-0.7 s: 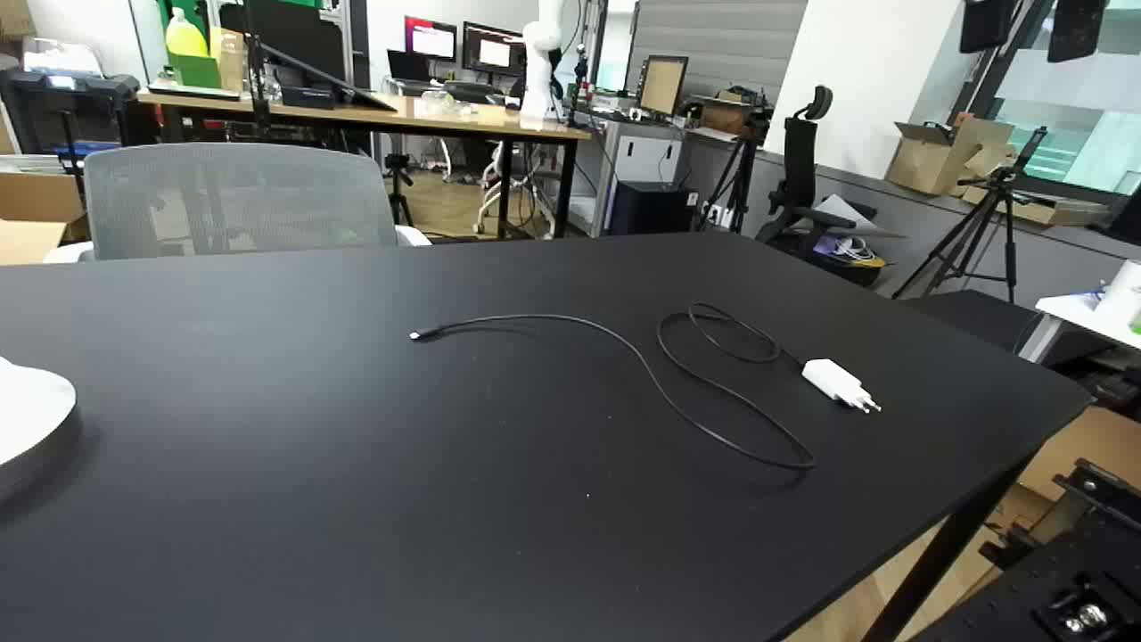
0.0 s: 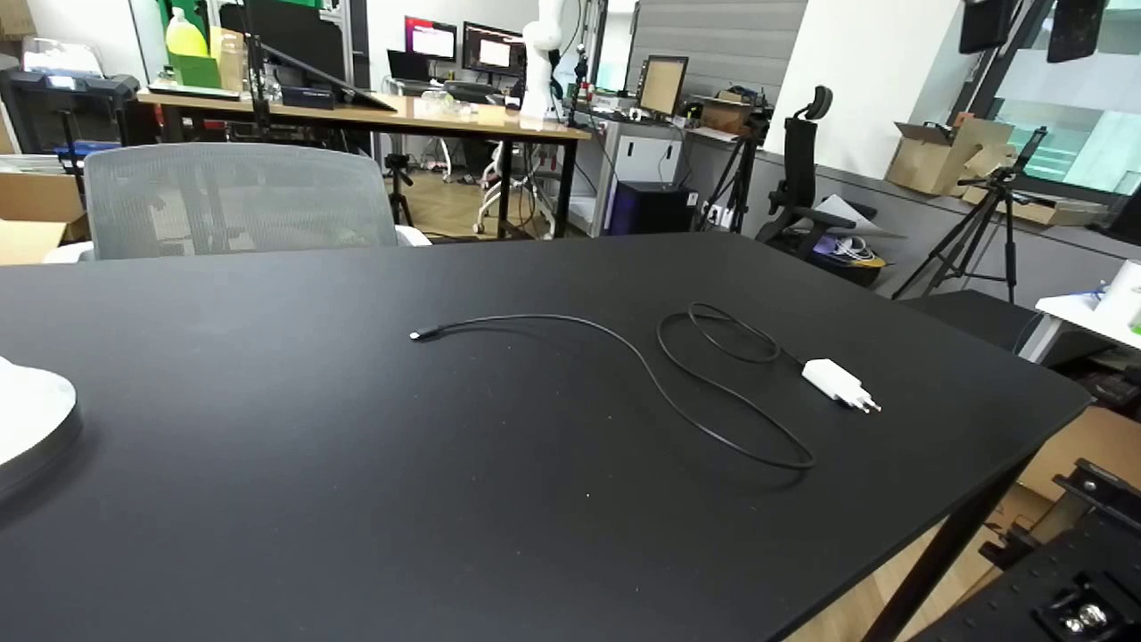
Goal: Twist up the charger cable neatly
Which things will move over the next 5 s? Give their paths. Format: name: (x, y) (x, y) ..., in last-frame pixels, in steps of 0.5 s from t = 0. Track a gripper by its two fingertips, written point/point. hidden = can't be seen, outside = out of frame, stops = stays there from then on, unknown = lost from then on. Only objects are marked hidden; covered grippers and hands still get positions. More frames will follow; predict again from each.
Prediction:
black two-finger robot gripper: (981, 48)/(1068, 59) (981, 48)/(1068, 59) (981, 48)/(1068, 59) (893, 59)/(975, 58) (758, 117)/(831, 110) (655, 204)/(721, 201) (643, 268)/(709, 260) (632, 331)/(694, 316) (625, 339)/(687, 321) (608, 349)/(653, 333) (596, 348)/(615, 342)

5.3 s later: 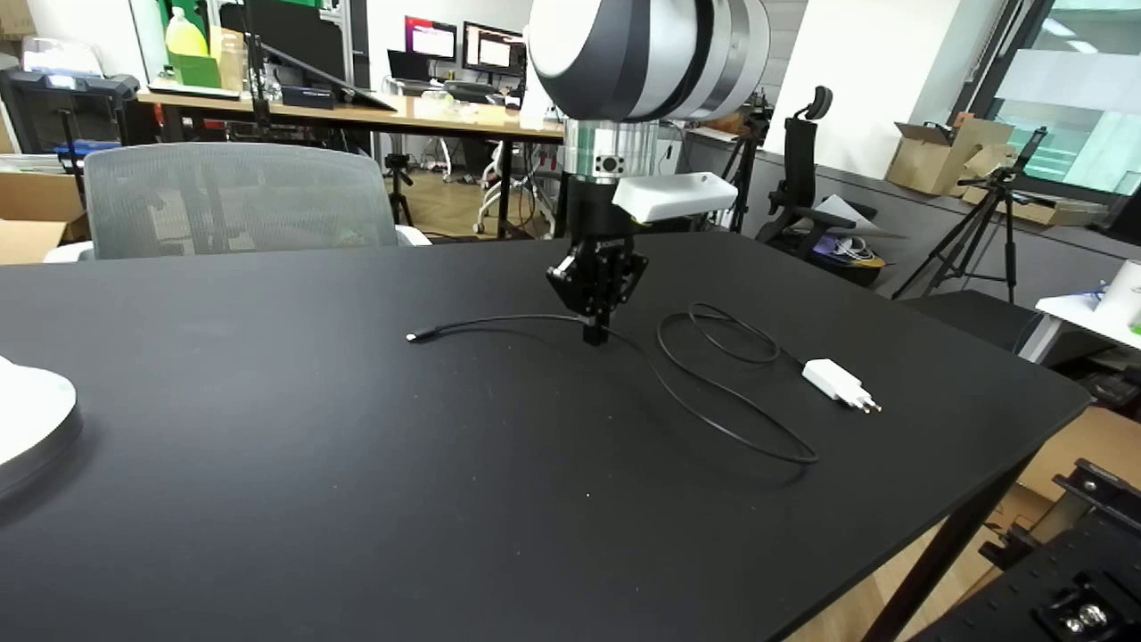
black charger cable with white plug: (695, 367) (702, 370) (742, 376) (781, 373) (787, 367) (779, 374) (772, 384) stops
black two-finger robot gripper: (592, 344)/(599, 342) (604, 332)/(613, 332) (683, 297)/(693, 297) (769, 274)/(779, 276) (815, 279)/(825, 284) (806, 314)/(815, 320) (790, 348)/(799, 352) (769, 347)/(789, 353) (747, 331)/(784, 339) (736, 298)/(807, 302) (727, 275)/(824, 275)

